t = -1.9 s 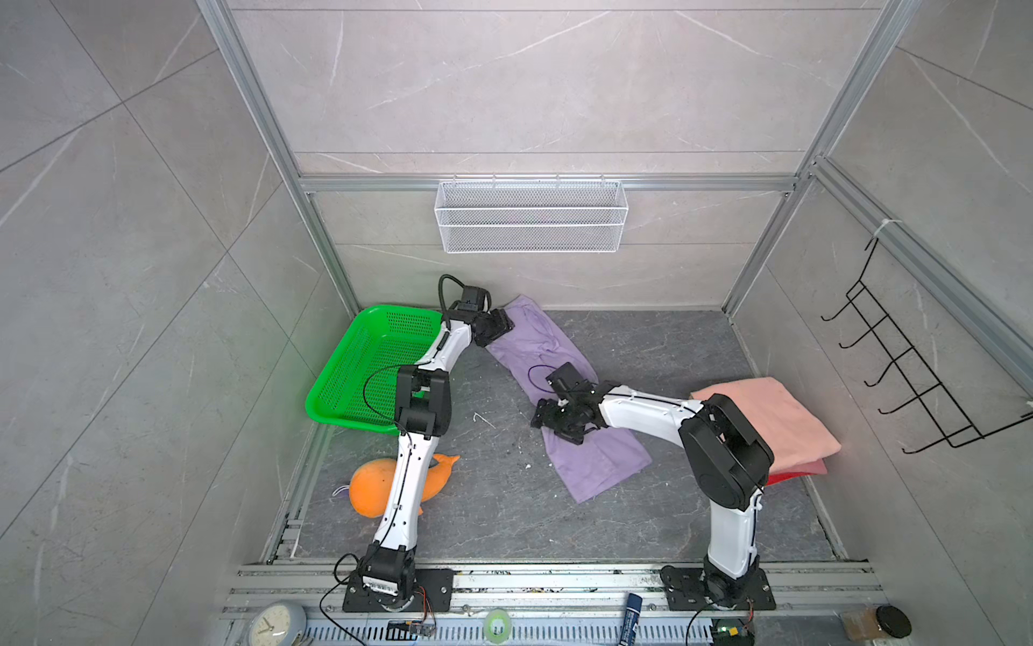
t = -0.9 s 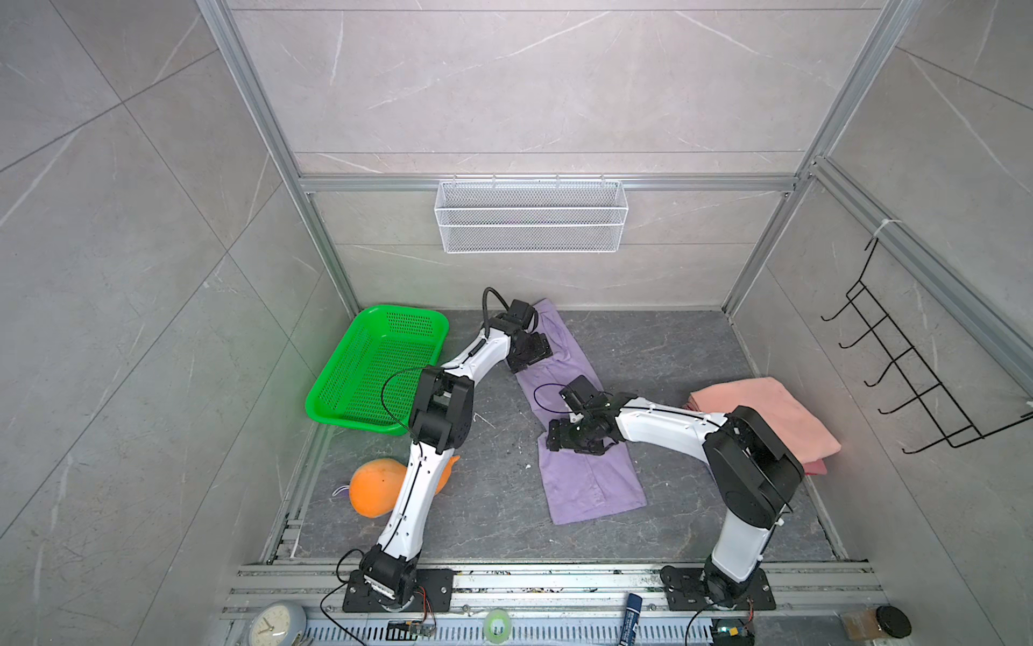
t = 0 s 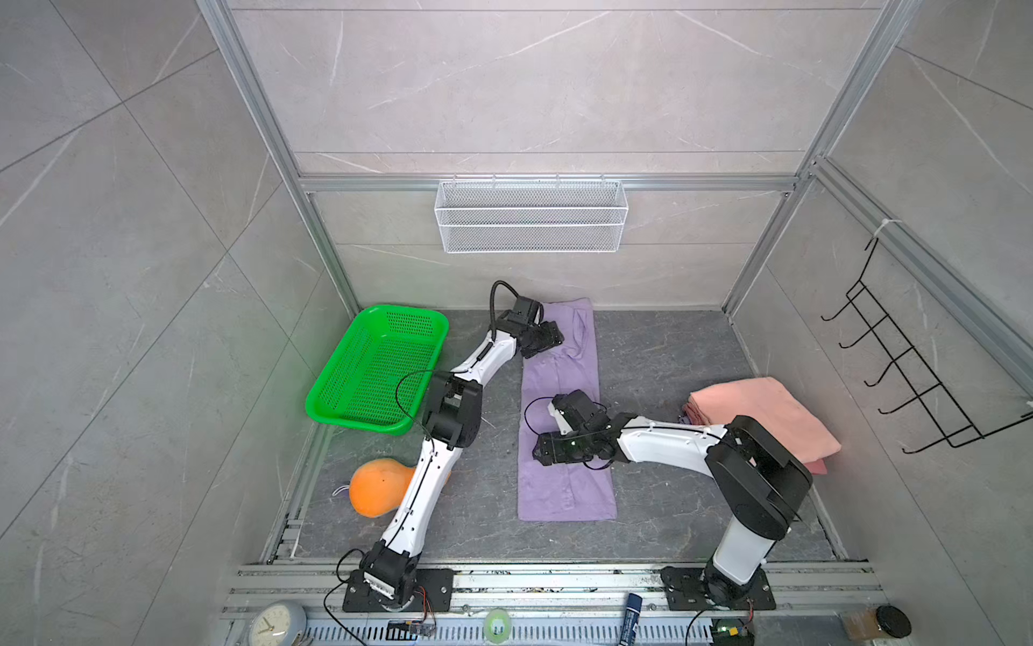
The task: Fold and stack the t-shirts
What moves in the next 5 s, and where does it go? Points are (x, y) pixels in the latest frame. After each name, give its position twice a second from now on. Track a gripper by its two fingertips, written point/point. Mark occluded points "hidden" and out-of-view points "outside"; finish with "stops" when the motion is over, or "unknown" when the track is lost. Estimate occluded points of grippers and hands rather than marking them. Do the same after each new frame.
lavender t-shirt: (565, 417) (565, 417) (563, 417) (563, 417) (563, 417) (563, 421) (560, 410) (558, 393) (557, 381) stops
robot's left gripper: (541, 348)/(562, 338) (526, 360)/(551, 351) (508, 467)/(533, 457) (510, 511)/(529, 500) (519, 514)/(532, 506) (529, 513)/(530, 512) (533, 510)/(534, 510) (538, 415)/(539, 415) (527, 384)/(528, 383) (501, 364)/(515, 350) (493, 416)/(512, 401)
robot's right gripper: (534, 456)/(561, 454) (563, 441)/(596, 436) (605, 461)/(636, 468) (612, 503)/(638, 514) (605, 511)/(627, 522) (609, 515)/(610, 515) (607, 511)/(608, 511) (591, 419)/(592, 419) (589, 385)/(590, 386) (592, 354)/(607, 366) (605, 412)/(622, 427)

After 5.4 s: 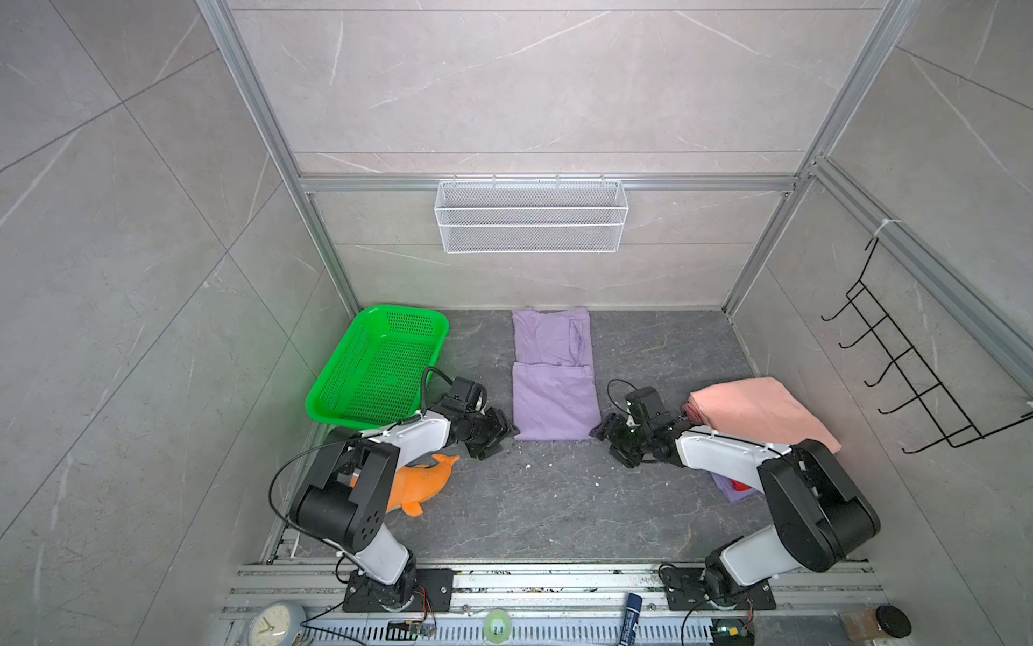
lavender t-shirt: (554, 375) (554, 375) (558, 402) (554, 408) (550, 408) (551, 393) stops
robot's left gripper: (503, 448)/(519, 432) (519, 433)/(522, 430) (526, 457)/(526, 456) (524, 465)/(525, 464) (517, 381)/(517, 380) (521, 353)/(522, 351) (494, 352)/(503, 339) (537, 354)/(547, 341) (525, 359)/(533, 345) (511, 354)/(520, 341) (496, 391)/(512, 376)
robot's right gripper: (591, 433)/(609, 451) (587, 430)/(590, 434) (602, 457)/(603, 458) (602, 454)/(603, 455) (572, 377)/(573, 379) (579, 359)/(582, 362) (591, 339)/(604, 353) (563, 355)/(576, 368) (572, 358)/(583, 369) (596, 358)/(609, 370) (600, 383)/(616, 405)

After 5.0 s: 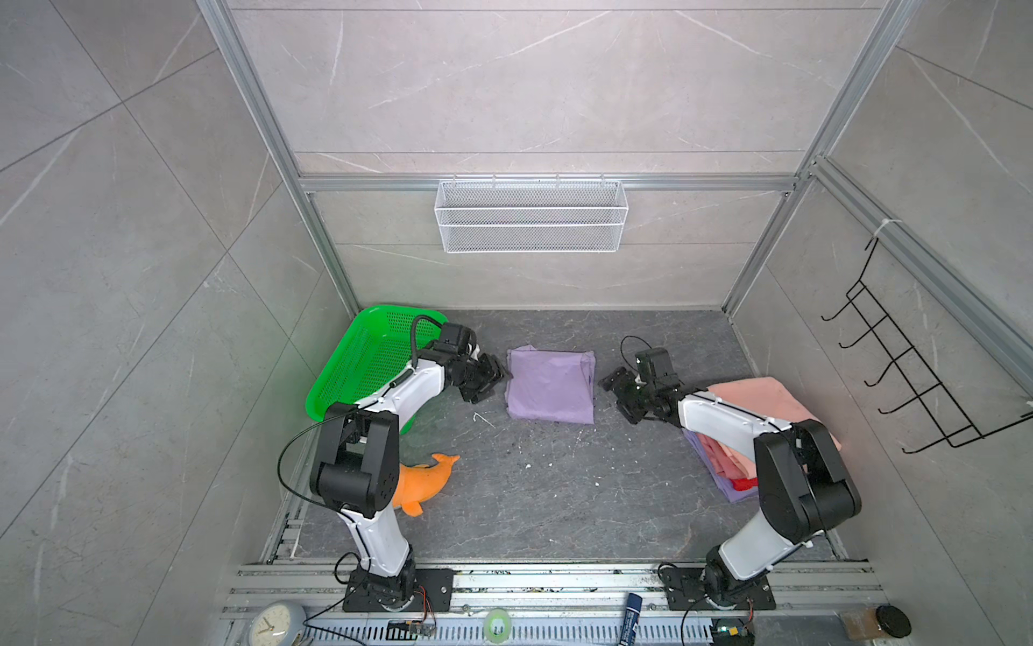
lavender t-shirt: (550, 386) (556, 384) (571, 380) (586, 388) (596, 390) (638, 374) (706, 353) (734, 358) (750, 357) (749, 369) (747, 399)
robot's left gripper: (496, 391)/(512, 376) (508, 420)/(525, 407) (554, 409)/(555, 408) (575, 415)/(577, 413) (561, 431)/(579, 414) (531, 402)/(558, 379) (533, 398)/(559, 377) (538, 395)/(563, 373) (537, 403)/(562, 382) stops
robot's right gripper: (600, 383)/(616, 405) (591, 413)/(606, 439) (588, 402)/(598, 431) (590, 388)/(593, 416) (604, 398)/(605, 400) (656, 361)/(658, 363) (708, 332)/(710, 333) (741, 348)/(743, 350) (756, 334)/(759, 336) (769, 348)/(772, 350) (767, 410)/(770, 412)

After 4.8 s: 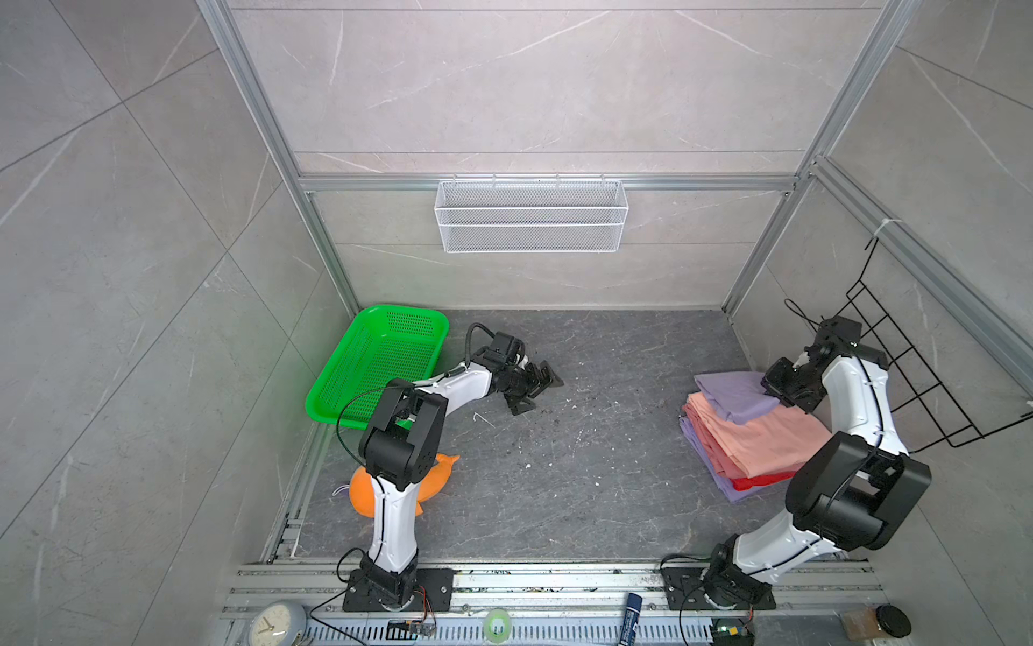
lavender t-shirt: (743, 394) (754, 407) (762, 410) (762, 410) (760, 410) (760, 410) (759, 410) (757, 410) (760, 408) (764, 418) (766, 420)
robot's right gripper: (768, 393)/(770, 395) (769, 427)/(787, 439) (800, 425)/(824, 441) (757, 404)/(775, 426) (738, 416)/(752, 439) (736, 421)/(749, 445) (737, 432)/(750, 455) (734, 439)/(740, 450) (761, 429)/(762, 431) (765, 465)/(766, 467) (771, 437)/(786, 461)

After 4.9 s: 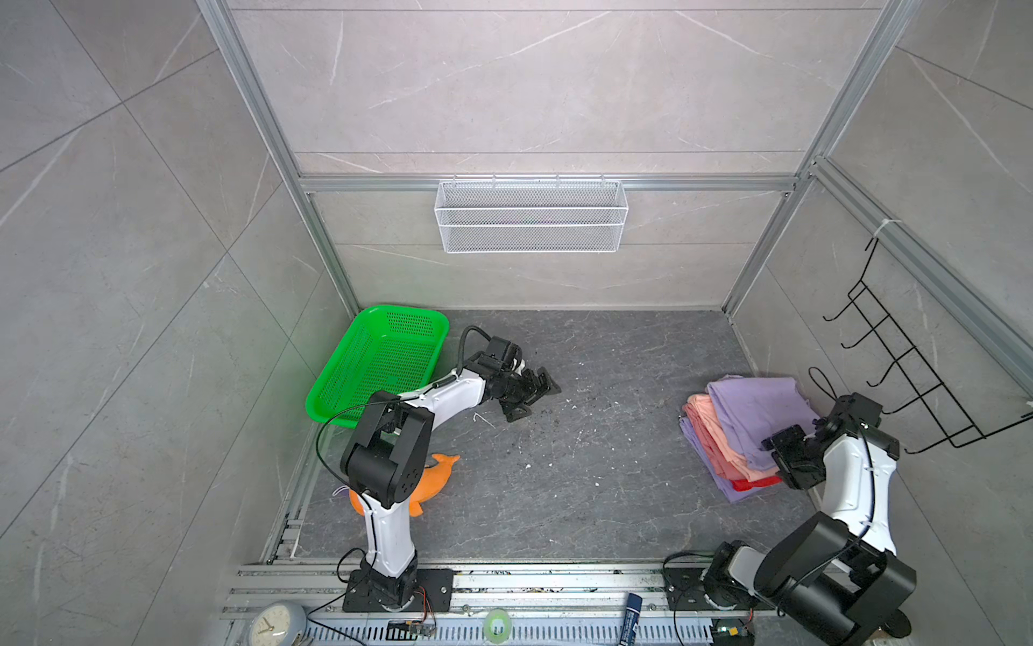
green plastic basket: (378, 368) (378, 368) (378, 368) (378, 368) (378, 368) (383, 355) (385, 349) (386, 347) stops
robot's left gripper: (533, 412)/(560, 391) (486, 384)/(513, 361) (418, 382)/(449, 356) (369, 459)/(395, 420) (380, 446)/(401, 408) (387, 418)/(404, 382) (374, 402)/(398, 369) (362, 432)/(399, 412) (363, 429)/(400, 412) (380, 405)/(417, 395) (386, 414)/(424, 406)
robot's right gripper: (763, 449)/(777, 472) (758, 380)/(773, 406) (648, 353)/(670, 372) (609, 335)/(632, 355) (606, 329)/(633, 351) (627, 334)/(656, 358) (655, 347)/(689, 369) (724, 357)/(768, 383) (745, 374)/(792, 403) (726, 390)/(773, 413) (686, 395)/(728, 409)

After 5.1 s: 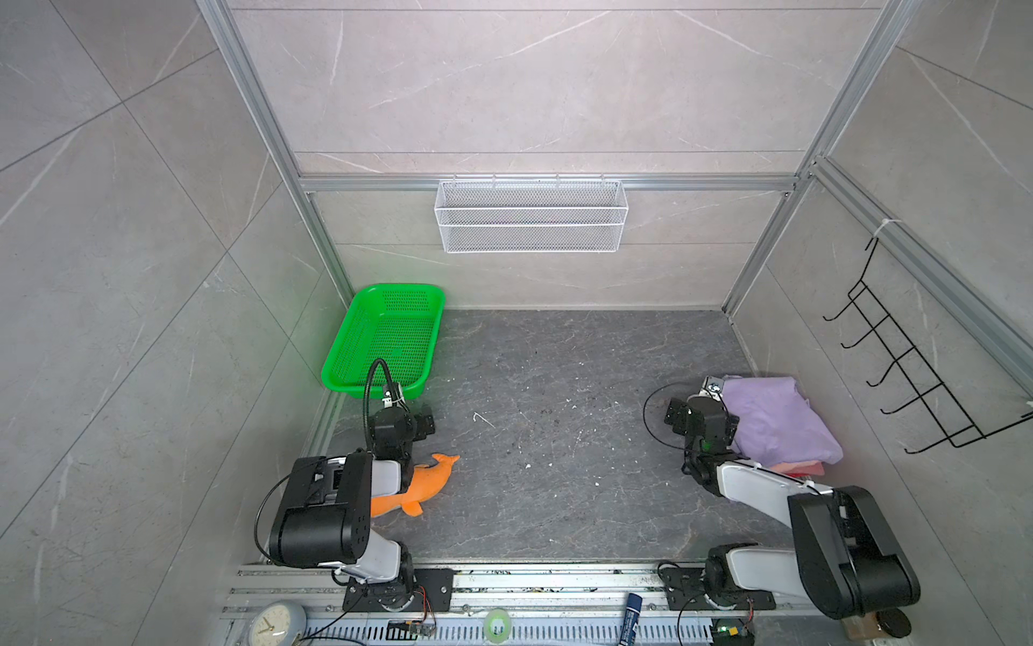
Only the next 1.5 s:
robot's right gripper: (679, 400)/(720, 412) (658, 393)/(698, 397) stops

